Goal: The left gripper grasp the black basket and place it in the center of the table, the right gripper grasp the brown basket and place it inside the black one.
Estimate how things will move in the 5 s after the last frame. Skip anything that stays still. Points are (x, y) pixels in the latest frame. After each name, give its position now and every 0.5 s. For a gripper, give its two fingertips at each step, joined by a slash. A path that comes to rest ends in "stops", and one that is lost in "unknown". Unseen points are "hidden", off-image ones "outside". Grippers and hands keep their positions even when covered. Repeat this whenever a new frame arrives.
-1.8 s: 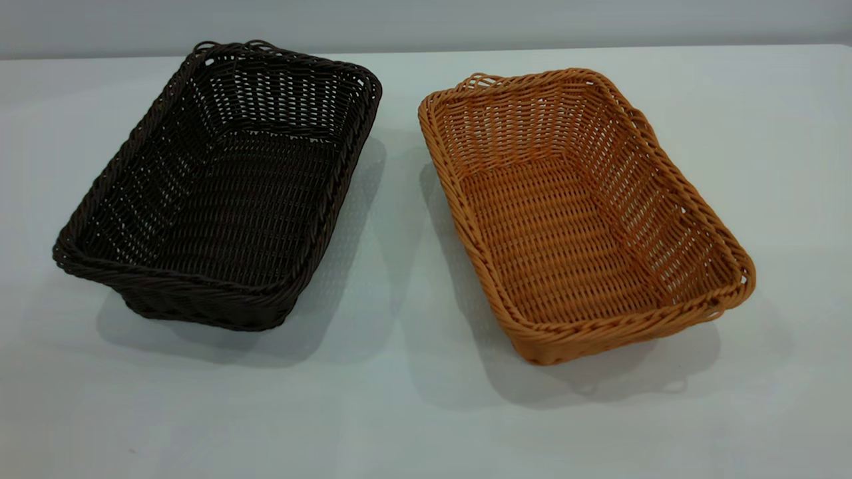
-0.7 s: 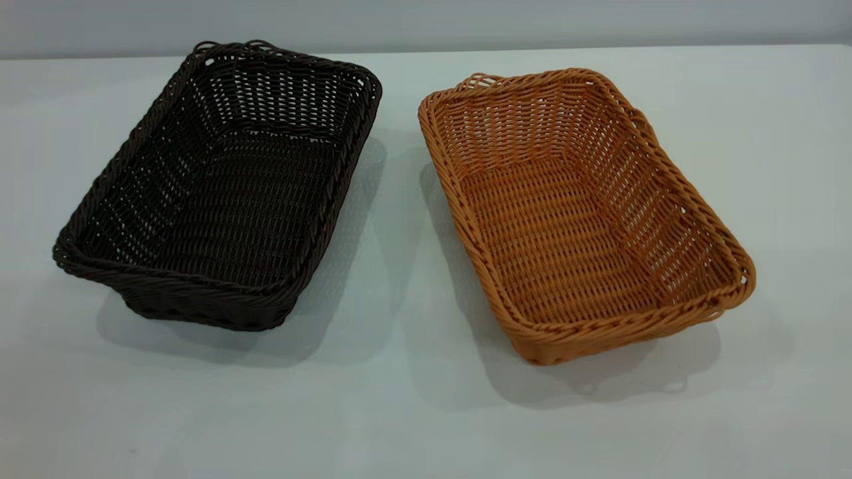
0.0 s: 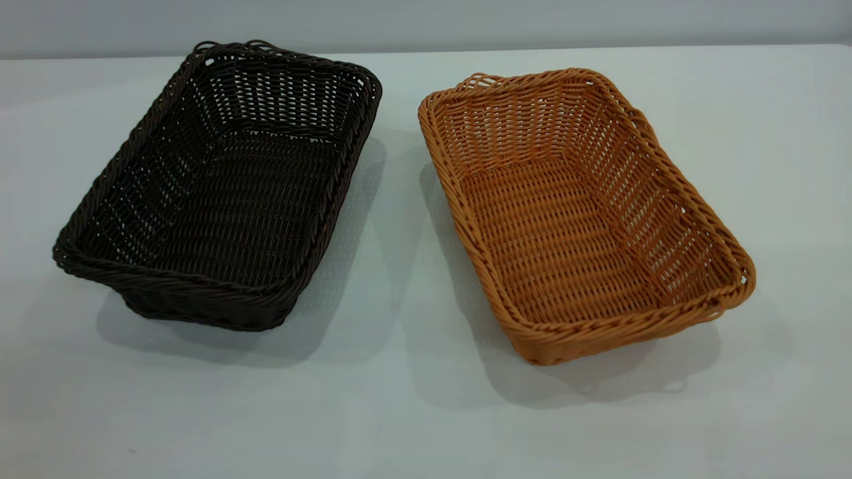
black wicker basket: (221, 186) (221, 186) (221, 186) (221, 186) (221, 186) (221, 186) (221, 186) (221, 186) (229, 185) (293, 192) (357, 200)
brown wicker basket: (580, 213) (580, 213) (580, 213) (580, 213) (580, 213) (580, 213) (580, 213) (580, 213) (600, 169) (608, 76) (635, 5)
robot's left gripper: outside outside outside outside outside outside (43, 105)/(101, 104) (150, 178)/(192, 182) (177, 171)/(184, 172) (248, 145)/(251, 151) (398, 148)/(397, 154)
robot's right gripper: outside outside outside (600, 188)/(640, 270) (556, 319)/(591, 386) (584, 337)/(616, 396) (571, 309)/(601, 365) (579, 323)/(607, 373) (597, 305)/(606, 321) (673, 83)/(683, 97) outside

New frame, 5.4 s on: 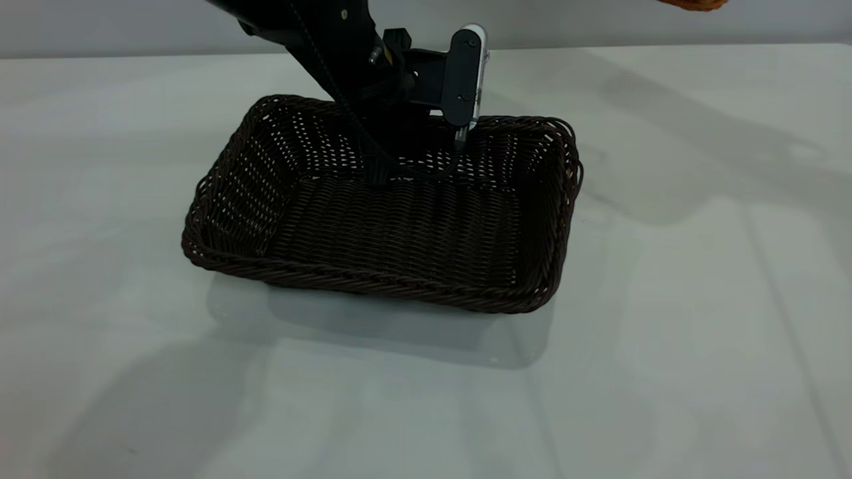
black wicker basket: (386, 204) (411, 193) (411, 193) (411, 193) (411, 193) (411, 193) (411, 194) (426, 195) (437, 196) stops
brown wicker basket: (686, 0) (692, 0) hidden (612, 0) (406, 90) (405, 152) (410, 156) (427, 155) (441, 154) stops
robot's left gripper: (422, 148)/(421, 155) (429, 120)/(431, 153) (421, 54)/(425, 94) outside outside outside outside outside outside stops
robot's right gripper: outside outside outside outside (560, 106)/(573, 111) (549, 168)/(562, 172) (515, 164)/(566, 176) (546, 104)/(597, 107) outside outside outside

